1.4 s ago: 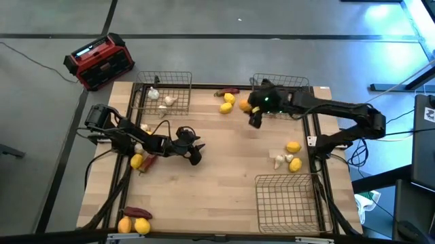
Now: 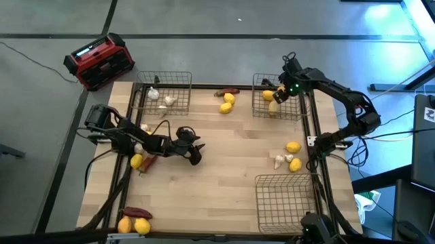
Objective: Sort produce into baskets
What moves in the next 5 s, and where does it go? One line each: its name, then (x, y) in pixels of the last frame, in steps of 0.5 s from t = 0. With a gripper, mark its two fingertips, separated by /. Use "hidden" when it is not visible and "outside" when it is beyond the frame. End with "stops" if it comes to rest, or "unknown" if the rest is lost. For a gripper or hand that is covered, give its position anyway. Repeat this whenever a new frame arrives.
orange-yellow lemon: (283, 91) (284, 94) (285, 96) (285, 96) hidden (291, 104) (288, 103) (285, 102) (285, 102) hidden hidden
robot's right gripper: (280, 97)/(287, 93) (281, 100)/(289, 96) (282, 102)/(290, 97) (284, 102)/(292, 97) (284, 102)/(292, 97) (282, 102)/(293, 96) (283, 100)/(293, 94) (274, 92)/(282, 87) (249, 100)/(255, 91) (236, 110)/(239, 99) (229, 115)/(231, 103)

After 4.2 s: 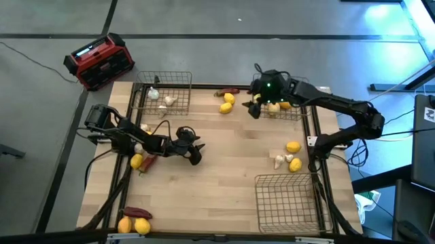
yellow lemon: (226, 108) (226, 108) (226, 108) (226, 108) hidden hidden hidden hidden (226, 105) (236, 98) (255, 86)
robot's right gripper: (242, 104)/(247, 94) (231, 115)/(233, 103) (228, 117)/(230, 105) (222, 110)/(224, 98) (225, 113)/(227, 103) (225, 114)/(226, 103) (226, 116)/(227, 106) (226, 117)/(227, 111) (223, 115)/(224, 107) (237, 103)/(238, 94) (258, 90)/(262, 82)

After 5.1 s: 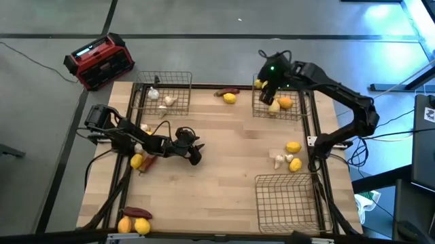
yellow lemon: (260, 83) (277, 74) hidden hidden hidden hidden hidden hidden hidden (287, 94) hidden
robot's right gripper: (262, 88)/(266, 80) (276, 80)/(281, 76) (286, 97)/(292, 94) (286, 96)/(292, 93) (283, 98)/(289, 95) (282, 94)/(289, 91) (284, 95)/(291, 92) (284, 95)/(291, 92) (283, 96)/(292, 91) (279, 90)/(288, 86) (256, 100)/(262, 93)

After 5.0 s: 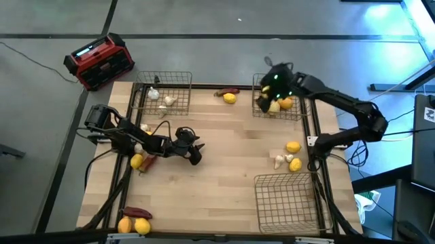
red chili pepper: (149, 161) (149, 161) (149, 161) (149, 161) (149, 161) (149, 161) (149, 161) (155, 160) (179, 153) (191, 148) (202, 144)
robot's left gripper: (200, 138)/(205, 145) (202, 139)/(206, 145) (199, 144)/(202, 151) (176, 145)/(180, 152) (160, 150)/(165, 155) (152, 154)/(157, 159) (152, 158)/(156, 163) (158, 159)/(161, 162) (185, 152)/(187, 156) (198, 143)/(199, 147) (206, 141)/(207, 145)
robot's right gripper: (254, 102)/(260, 95) (229, 134)/(231, 123) (222, 146)/(223, 134) (222, 146)/(223, 134) (221, 147)/(222, 135) (221, 148)/(222, 136) (220, 148)/(222, 137) (220, 149)/(222, 137) (214, 153)/(215, 142) (205, 159)/(206, 148) (197, 155)/(199, 144)

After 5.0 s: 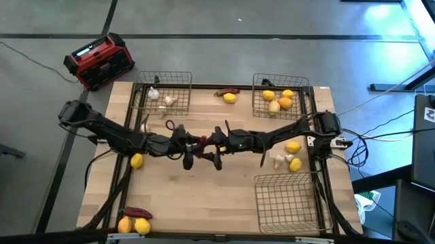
red chili pepper: (202, 144) (205, 144) (205, 145) (214, 148) (238, 151) (265, 175) (273, 186) hidden hidden hidden (273, 194)
robot's left gripper: (206, 140)/(207, 145) (208, 141)/(209, 146) (208, 141)/(210, 147) (201, 139)/(204, 147) (199, 140)/(201, 148) (199, 138)/(201, 146) (198, 132)/(202, 139) stops
robot's right gripper: (197, 155)/(199, 144) (198, 153)/(199, 147) (198, 154)/(198, 149) (208, 154)/(208, 149) (236, 159)/(235, 153) (264, 183)/(262, 177) (275, 196)/(274, 190) (280, 200)/(280, 195) (279, 199)/(279, 193) (278, 199)/(278, 190) (277, 201)/(277, 190)

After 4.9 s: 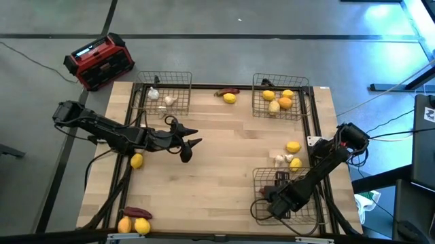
robot's right gripper: (277, 201)/(277, 190) (283, 196)/(282, 184) (280, 178)/(281, 166) (282, 144)/(287, 133) (287, 142)/(293, 135) (283, 148)/(290, 142) (280, 158)/(285, 152) (279, 162)/(283, 157) (273, 162)/(277, 157) (272, 161)/(277, 155) (277, 159)/(284, 153)

